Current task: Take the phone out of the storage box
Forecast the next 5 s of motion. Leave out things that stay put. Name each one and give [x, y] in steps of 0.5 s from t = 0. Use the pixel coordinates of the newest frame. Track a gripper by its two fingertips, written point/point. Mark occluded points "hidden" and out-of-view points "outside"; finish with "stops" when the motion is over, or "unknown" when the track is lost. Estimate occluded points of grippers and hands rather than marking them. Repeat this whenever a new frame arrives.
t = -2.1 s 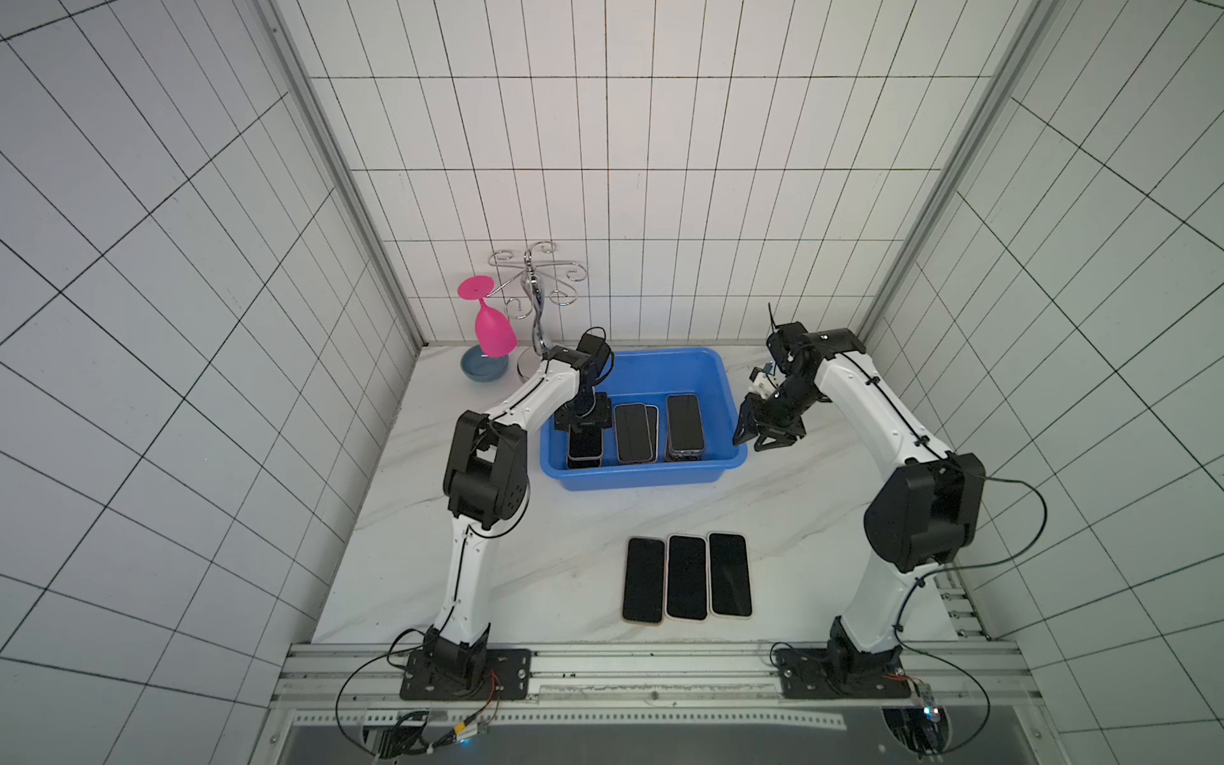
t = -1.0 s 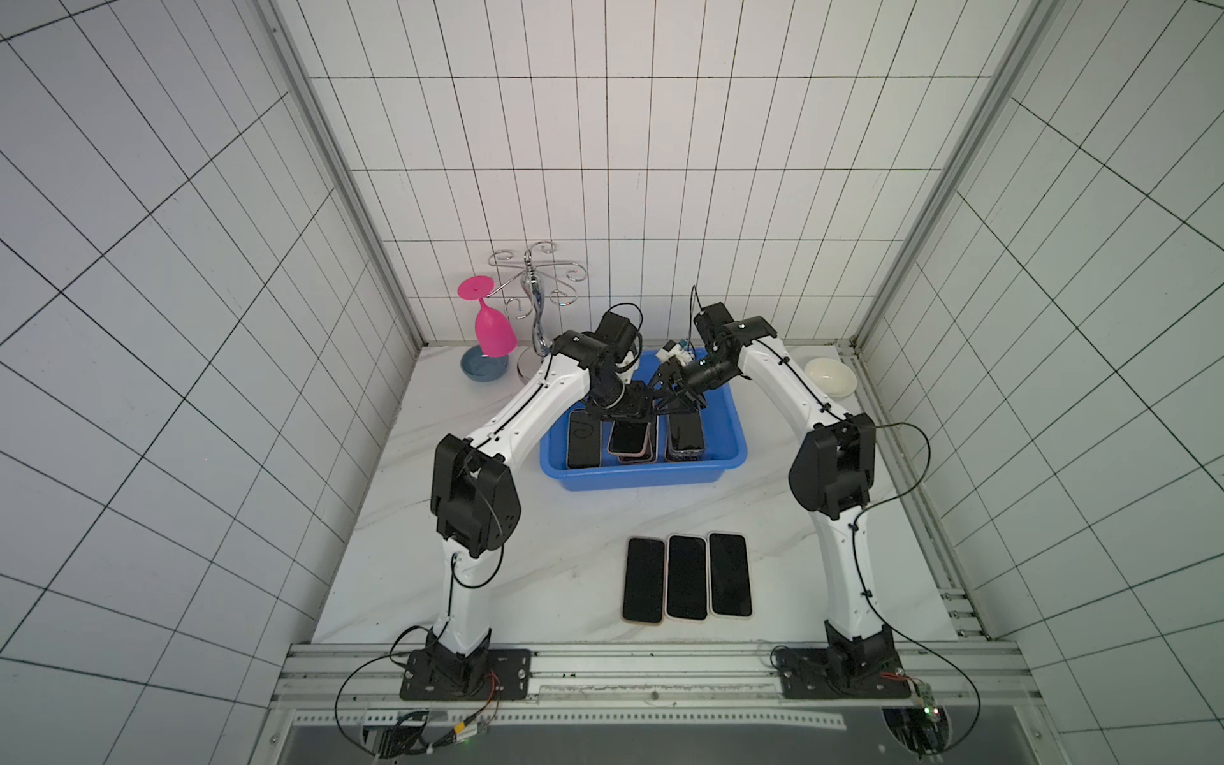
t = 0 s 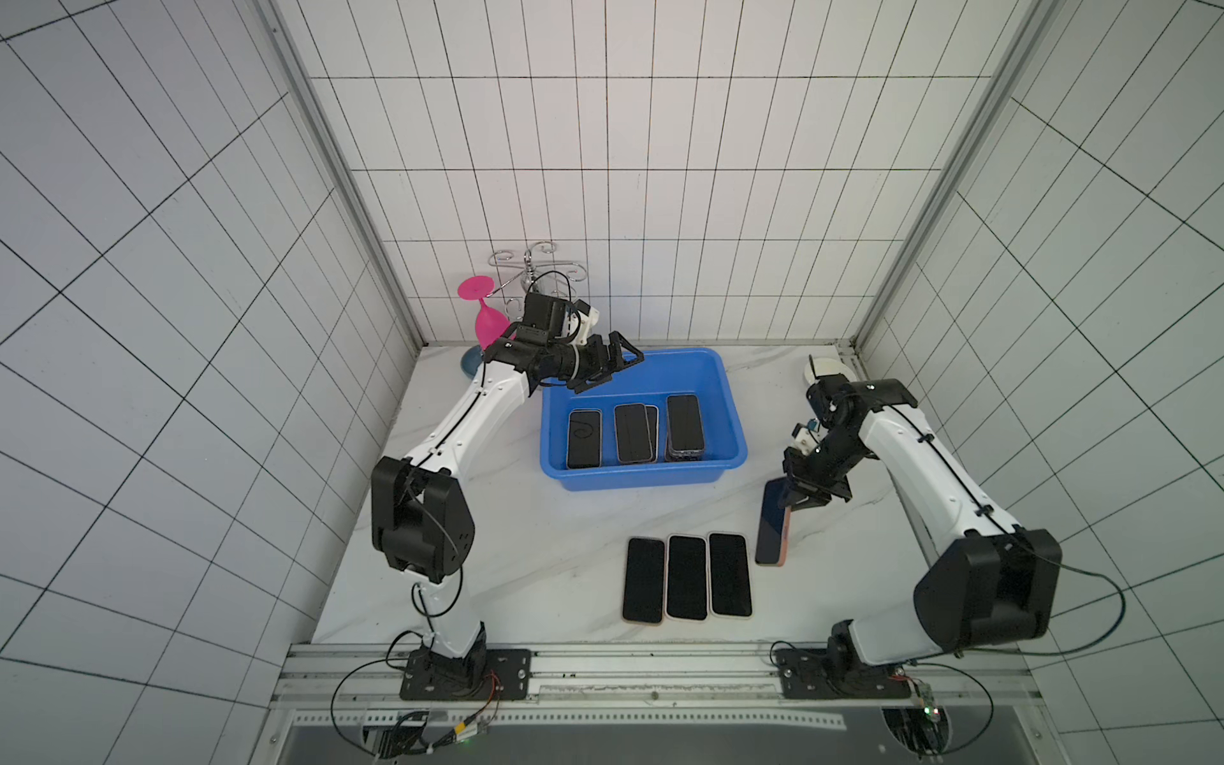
pink-edged black phone: [773, 520] [762, 558] [769, 568] stops
silver-edged black phone: [583, 438] [583, 438] [583, 438] [583, 438] [583, 438] [583, 438] [583, 438] [602, 411] [622, 426] stops
robot's left gripper: [612, 375]/[644, 358] [612, 390]/[645, 374] [602, 399]/[637, 383] [591, 407]/[629, 393] [569, 422]/[610, 416] [566, 437]/[605, 435] [569, 431]/[600, 429] [592, 398]/[626, 396] [612, 410]/[645, 410] stops
robot's right gripper: [781, 507]/[787, 509] [760, 548]/[766, 549] [763, 548]/[789, 558] [762, 552]/[788, 564] [760, 504]/[786, 515] [764, 462]/[790, 472] [762, 450]/[787, 460] [724, 357]/[741, 372] [664, 367]/[678, 383] [704, 373]/[721, 388] [707, 386]/[724, 400]

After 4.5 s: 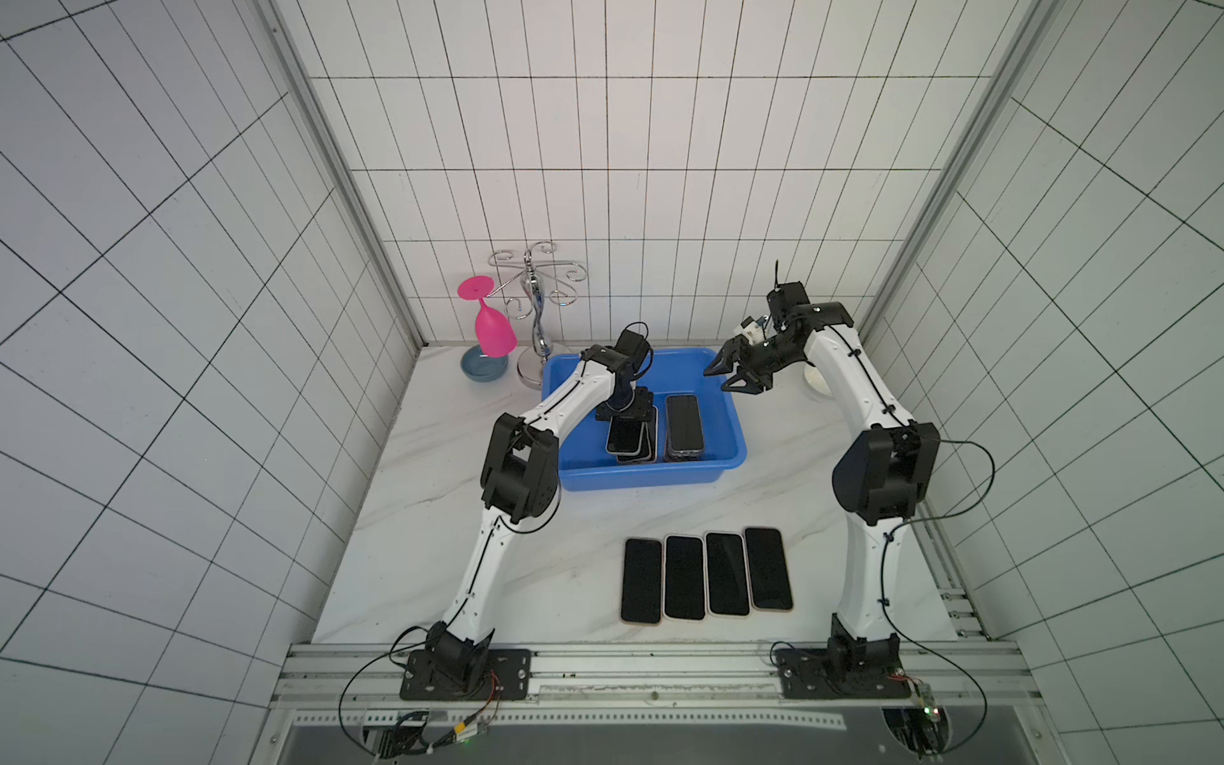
silver-edged black phone: [625, 428] [625, 427] [625, 425] [625, 415] [650, 428] [650, 439] [684, 436] [801, 524] [789, 555] [791, 558] [800, 550]
robot's left gripper: [616, 418]/[647, 418] [614, 419]/[650, 419] [614, 422]/[647, 422] [614, 404]/[648, 402] [644, 412]/[677, 416] [646, 425]/[679, 430] [653, 415]/[693, 416] [611, 370]/[651, 359] [613, 390]/[652, 378] [616, 399]/[656, 387] [631, 411]/[670, 400]
robot's right gripper: [704, 373]/[721, 388] [707, 386]/[724, 400] [707, 392]/[724, 406] [707, 393]/[725, 406] [680, 367]/[694, 380] [660, 417]/[674, 428] [690, 414]/[694, 417] [807, 509]/[814, 510] [787, 542]/[794, 542] [791, 546]/[799, 547] [803, 535]/[810, 537]

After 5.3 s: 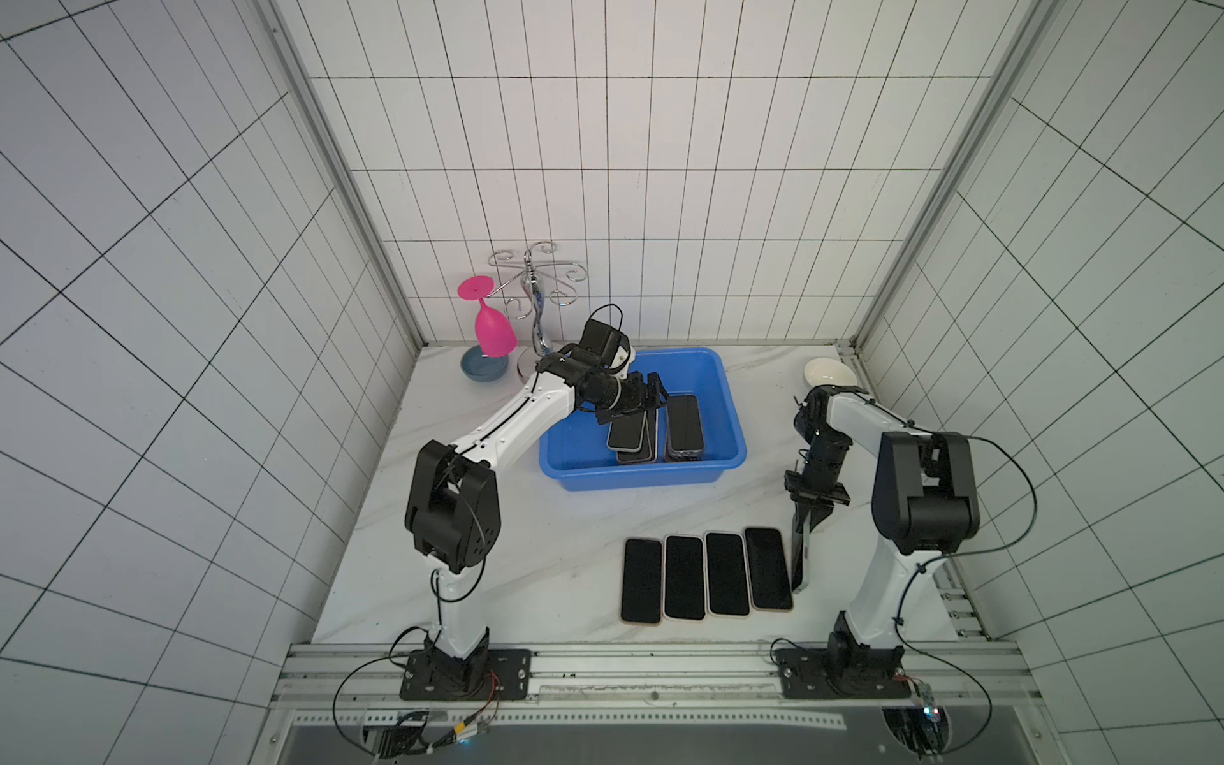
silver-edged black phone: [627, 423] [627, 423] [627, 423] [627, 423] [627, 423] [627, 423] [627, 423] [630, 414] [638, 419] [651, 428] [694, 442]
robot's left gripper: [631, 413]/[670, 402] [632, 416]/[670, 404] [632, 420]/[670, 408] [627, 425]/[666, 414] [600, 405]/[642, 398] [609, 424]/[649, 424] [616, 423]/[647, 423] [620, 402]/[653, 402] [631, 417]/[664, 417] [642, 423]/[674, 423] [652, 414]/[689, 404]
robot's right gripper: [798, 533]/[805, 534] [791, 539]/[800, 540] [794, 540]/[822, 552] [782, 532]/[819, 553] [809, 492]/[855, 523] [780, 457]/[827, 477] [772, 444]/[818, 462] [722, 393]/[759, 413] [658, 386]/[685, 408] [653, 407]/[665, 416] [698, 420]/[702, 423]

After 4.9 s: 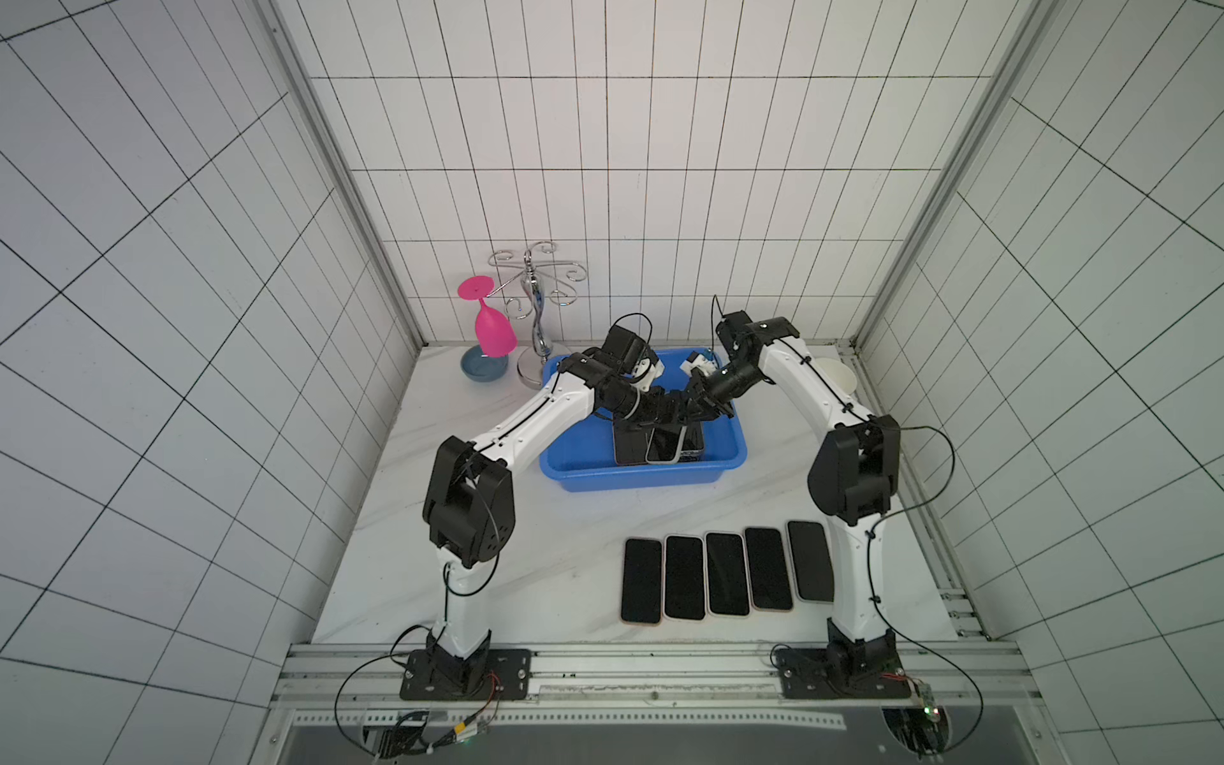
silver-edged black phone: [667, 436] [799, 465] [756, 481] [750, 490] stops
robot's left gripper: [651, 427]/[690, 420] [633, 380]/[665, 363] [622, 384]/[655, 367] [618, 394]/[652, 379] [616, 402]/[650, 386] [611, 391]/[651, 381] [606, 422]/[648, 418] [613, 438]/[654, 435] [618, 436]/[649, 433] [621, 400]/[654, 399] [633, 412]/[665, 411]
robot's right gripper: [674, 419]/[678, 422] [799, 455]/[806, 457] [755, 470]/[761, 472] [751, 482]/[757, 484] [760, 479]/[777, 485] [765, 458]/[790, 469] [770, 435]/[796, 448] [768, 439]/[794, 450] [765, 437]/[791, 448] [730, 374]/[750, 388] [651, 385]/[668, 399]

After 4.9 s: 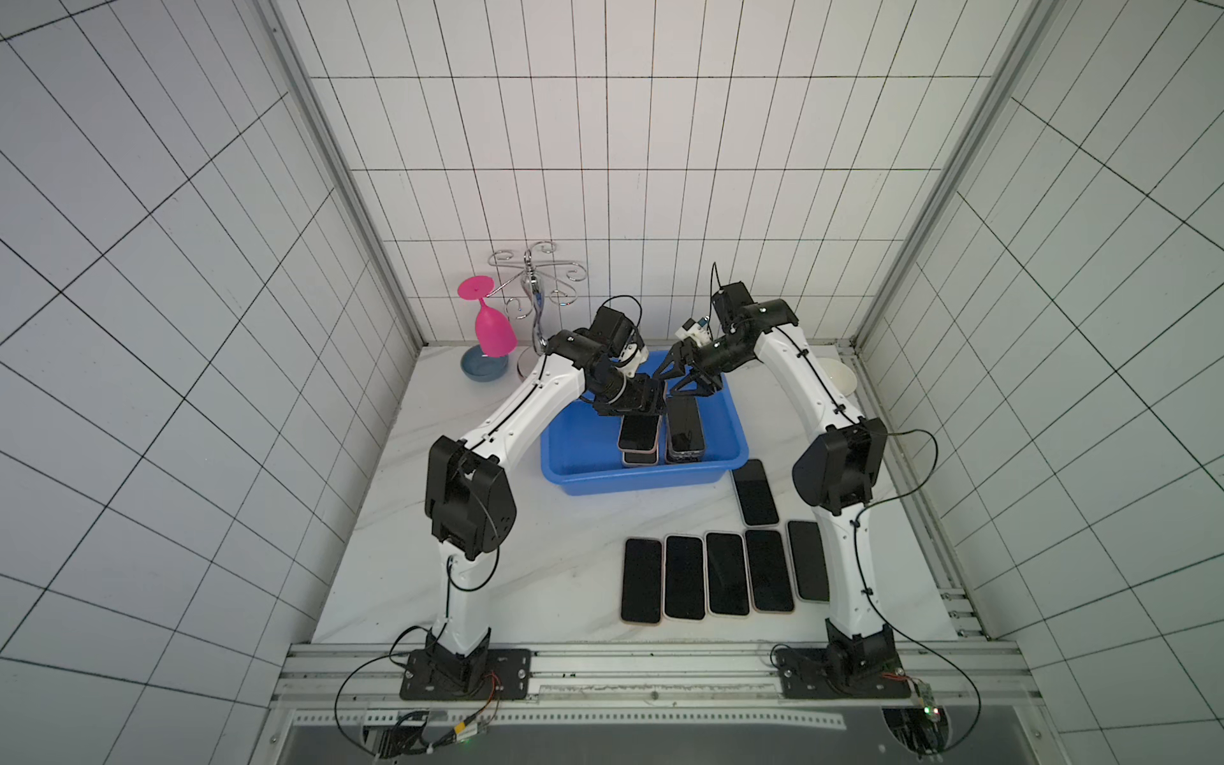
pink-edged black phone: [639, 425] [644, 431] [737, 431] [783, 453] [788, 474] [788, 479] stops
robot's left gripper: [632, 412]/[664, 411] [637, 423]/[668, 420] [625, 386]/[660, 372] [622, 378]/[658, 364] [618, 378]/[653, 363] [616, 390]/[651, 376] [612, 404]/[647, 389] [608, 408]/[647, 397] [616, 435]/[657, 433] stops
robot's right gripper: [655, 377]/[672, 392] [652, 402]/[656, 406] [747, 403]/[752, 405] [807, 453]/[814, 454] [785, 452]/[791, 453] [782, 462]/[795, 465] [787, 466]/[807, 471] [782, 472]/[802, 481] [796, 420]/[821, 432] stops

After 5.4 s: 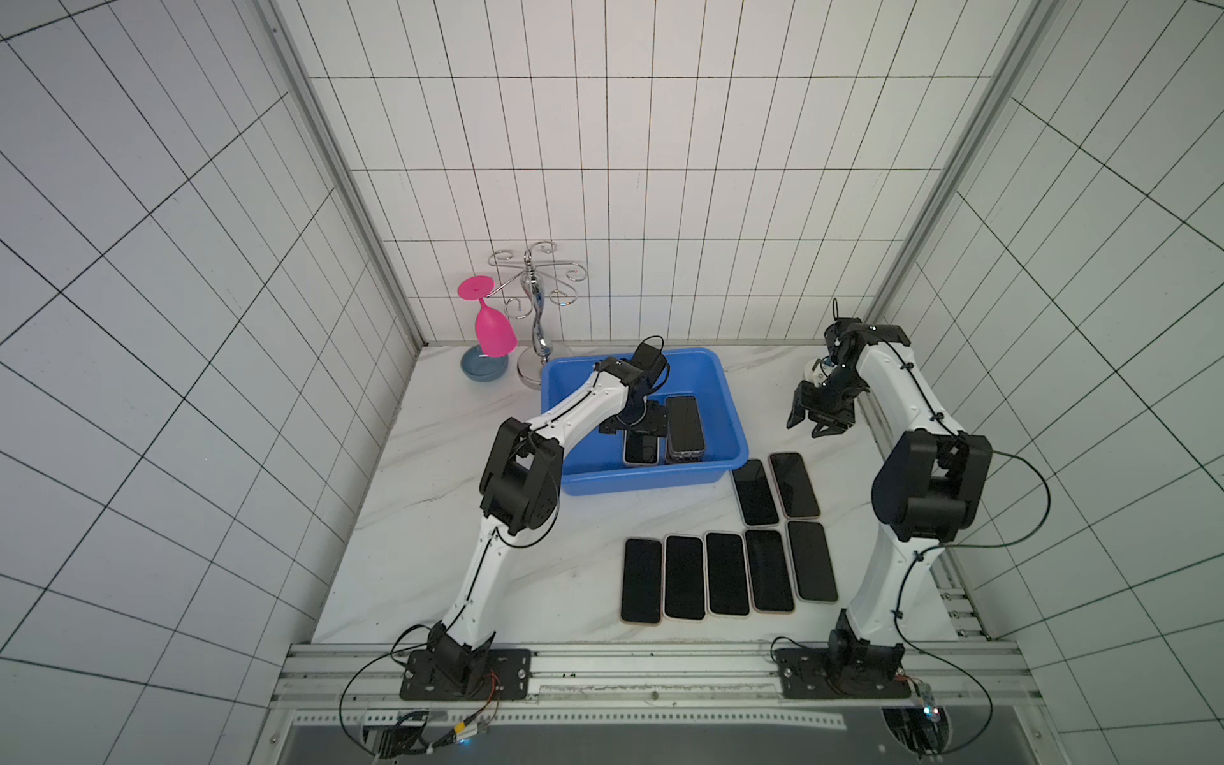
robot's left gripper: [618, 431]/[660, 433] [622, 436]/[663, 440] [620, 432]/[657, 436] [615, 414]/[657, 416] [619, 437]/[659, 442] [624, 437]/[655, 441] [622, 403]/[641, 405] [619, 420]/[661, 426] [624, 436]/[657, 441] [619, 433]/[650, 438] [618, 428]/[660, 435]
robot's right gripper: [788, 426]/[812, 435] [787, 427]/[812, 435] [786, 429]/[810, 437] [782, 429]/[806, 437] [782, 429]/[805, 437] [782, 429]/[805, 437] [773, 402]/[794, 412] [746, 388]/[765, 399] [748, 392]/[768, 403] stops

